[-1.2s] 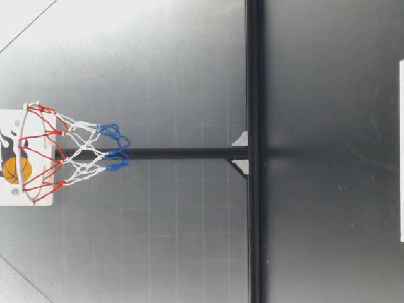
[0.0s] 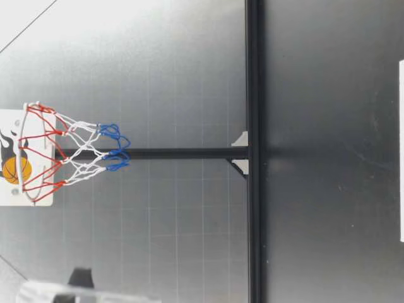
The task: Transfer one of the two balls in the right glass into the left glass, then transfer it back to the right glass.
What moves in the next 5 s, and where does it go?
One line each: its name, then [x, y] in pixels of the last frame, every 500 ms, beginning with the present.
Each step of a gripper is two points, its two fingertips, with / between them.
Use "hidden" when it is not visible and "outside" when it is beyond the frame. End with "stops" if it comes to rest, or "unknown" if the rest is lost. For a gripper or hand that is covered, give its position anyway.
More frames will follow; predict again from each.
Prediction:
clear plastic glass: [87, 298] [114, 240] [117, 166] [98, 130] [85, 113] [80, 108] [78, 106] [78, 106] [78, 106] [95, 144] [91, 209]
clear plastic glass: hidden [13, 26] [14, 64] [16, 82] [15, 83] [13, 80] [11, 77] [11, 77] [11, 77] [13, 79] hidden
white ball: hidden [156, 239] [164, 164] [148, 122] [138, 105] [135, 101] [134, 103] [134, 104] [134, 104] [145, 138] [127, 204]
white ball: hidden [19, 19] [26, 57] hidden hidden hidden hidden hidden hidden hidden hidden
white ball: hidden hidden hidden hidden hidden [5, 84] [5, 88] [5, 88] [5, 88] [88, 158] [76, 220]
left gripper: [64, 295]/[83, 269] [100, 195]/[111, 185] [105, 107]/[116, 113] [84, 61]/[99, 77] [70, 41]/[88, 63] [65, 34]/[85, 59] [63, 32]/[83, 58] [64, 32]/[83, 58] [64, 32]/[83, 58] [86, 77]/[95, 91] [88, 156]/[80, 155]
right gripper: outside outside [0, 129]/[0, 120] [0, 135]/[4, 125] [4, 138]/[13, 128] [9, 134]/[19, 125] [12, 130]/[23, 121] [13, 129]/[23, 121] [13, 129]/[23, 121] [0, 133]/[5, 123] outside

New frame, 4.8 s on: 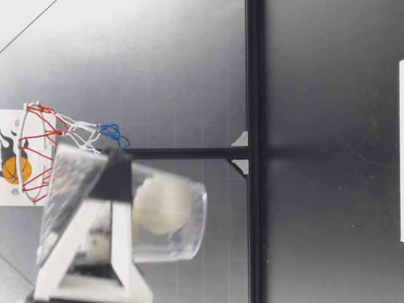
clear plastic glass: [120, 210] [39, 208] [14, 197] [9, 188] [8, 181] [10, 176] [14, 174] [18, 172] [21, 172] [31, 195] [49, 258]
clear plastic glass: hidden hidden [38, 26] [55, 80] [63, 106] [68, 127] [69, 136] [67, 140] [68, 143] [74, 130] [74, 69]
white ball: [162, 204] [64, 203] [18, 190] [6, 182] hidden hidden hidden hidden hidden hidden [71, 229]
white ball: hidden hidden [68, 17] [83, 70] [94, 108] [100, 126] [100, 131] [99, 135] [100, 137] [109, 124] [115, 63]
white ball: [109, 224] [19, 213] hidden hidden hidden hidden hidden hidden hidden hidden [62, 77]
left gripper: [121, 153]/[111, 148] [30, 161]/[24, 167] [0, 168]/[0, 164] [0, 157]/[0, 157] [0, 153]/[0, 153] [0, 150]/[2, 151] [2, 148]/[7, 150] [5, 147]/[14, 150] [8, 146]/[19, 150] [24, 159]/[27, 162] [49, 225]/[47, 218]
right gripper: outside [0, 6]/[0, 33] [0, 102]/[13, 108] [0, 171]/[30, 170] [0, 190]/[47, 186] [0, 206]/[56, 201] [0, 213]/[56, 207] [0, 216]/[55, 209] [0, 218]/[57, 210] [7, 202]/[67, 197] [20, 120]/[66, 133]

